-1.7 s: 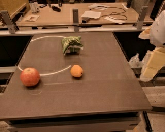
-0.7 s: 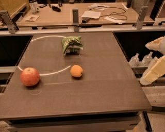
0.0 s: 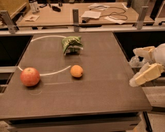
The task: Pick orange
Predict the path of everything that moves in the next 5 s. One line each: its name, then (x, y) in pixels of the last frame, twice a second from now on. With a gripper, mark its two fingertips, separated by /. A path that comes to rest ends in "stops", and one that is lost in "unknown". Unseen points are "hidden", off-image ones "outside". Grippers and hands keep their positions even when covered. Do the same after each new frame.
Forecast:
robot gripper: (134, 51)/(131, 84) (124, 50)/(124, 85) (116, 53)/(116, 87) (105, 55)/(106, 89) (97, 56)/(98, 90) (93, 57)/(93, 89) (89, 57)/(88, 88) (85, 57)/(84, 87) (81, 59)/(80, 85) (77, 63)/(76, 82) (76, 67)/(76, 77)

